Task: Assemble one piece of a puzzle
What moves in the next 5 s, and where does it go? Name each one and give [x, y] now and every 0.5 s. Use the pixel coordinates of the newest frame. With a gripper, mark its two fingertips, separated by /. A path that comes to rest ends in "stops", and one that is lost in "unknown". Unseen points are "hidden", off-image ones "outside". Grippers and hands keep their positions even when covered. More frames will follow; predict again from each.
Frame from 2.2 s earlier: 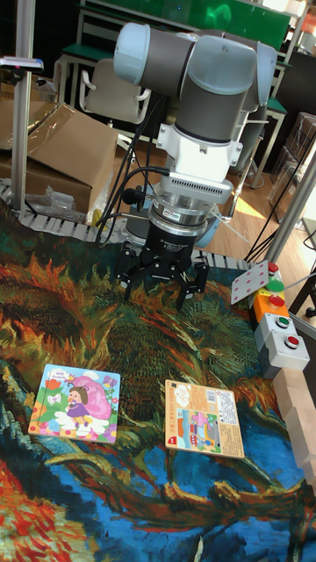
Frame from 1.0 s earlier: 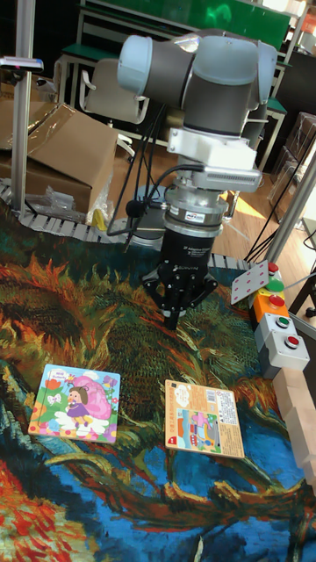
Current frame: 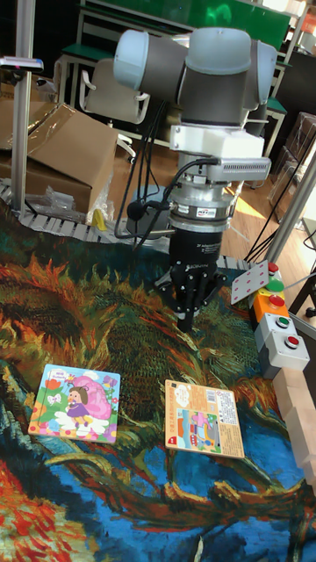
black two-finger gripper: [183, 331]/[187, 331] [168, 327]/[172, 327] [160, 324]/[164, 323] [160, 329]/[163, 327] [161, 331]/[163, 329] [165, 338]/[167, 335] [176, 352]/[177, 347] [186, 364]/[187, 358] [195, 374]/[196, 367] [203, 384]/[204, 376] [208, 395]/[208, 385]

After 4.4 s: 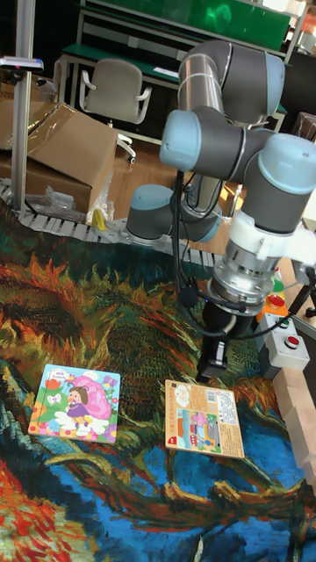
black two-finger gripper: [202, 381]/[203, 374] [207, 393]/[207, 383] [211, 405]/[212, 392] [212, 414]/[212, 400] [213, 423]/[213, 406] [218, 427]/[219, 411] [218, 429]/[219, 412] [216, 431]/[217, 411] [214, 432]/[216, 411] stops

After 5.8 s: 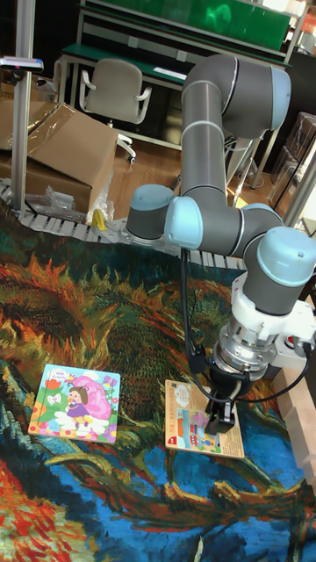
pink puzzle piece: [202, 419] [202, 420] [202, 421] [200, 421] [193, 413] [186, 406] [179, 401] [171, 401] [150, 395] [131, 392] [113, 390]
black two-finger gripper: [210, 434]/[211, 413] [210, 434]/[211, 415] [211, 434]/[211, 417] [209, 433]/[210, 416] [201, 426]/[202, 409] [193, 418]/[194, 402] [186, 414]/[188, 397] [178, 413]/[180, 397] [157, 406]/[160, 391] [139, 404]/[142, 388] [121, 401]/[124, 386]

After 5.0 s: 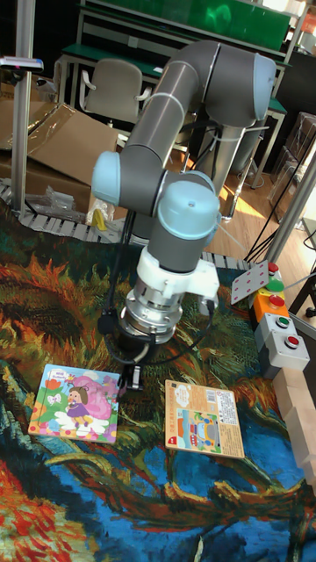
pink puzzle piece: [113, 390] [110, 390] [107, 391] [103, 392] [100, 397] [96, 402] [93, 408] [83, 438] [76, 460] stops
black two-finger gripper: [121, 401]/[124, 386] [119, 401]/[121, 386] [116, 401]/[117, 386] [112, 401]/[113, 386] [111, 401]/[112, 387] [111, 400]/[111, 388] [111, 400]/[111, 389] [111, 398]/[111, 392] [110, 396]/[110, 393] [106, 394]/[107, 391] [105, 397]/[107, 386]

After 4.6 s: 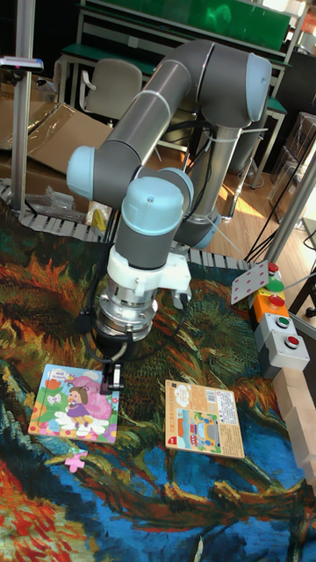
black two-finger gripper: [106, 394]/[107, 391] [104, 397]/[107, 385] [103, 401]/[107, 379] [101, 405]/[106, 375] [95, 410]/[101, 379] [87, 413]/[95, 382] [80, 416]/[89, 385] [76, 421]/[86, 390] [73, 428]/[82, 398] [69, 436]/[78, 406] [68, 445]/[77, 416]

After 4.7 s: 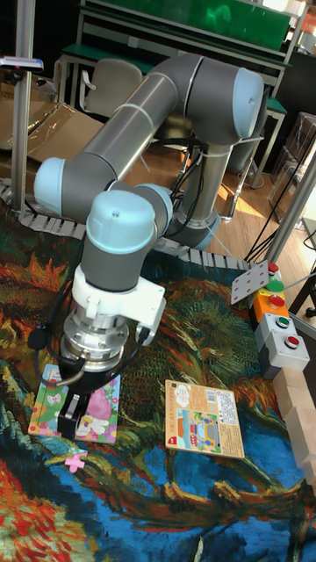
black two-finger gripper: [68, 439]/[77, 409] [68, 449]/[77, 420] [68, 460]/[77, 431] [69, 471]/[77, 442] [71, 473]/[79, 445] [71, 474]/[78, 446] [70, 474]/[78, 446] [70, 475]/[77, 446] [69, 475]/[76, 447] stops

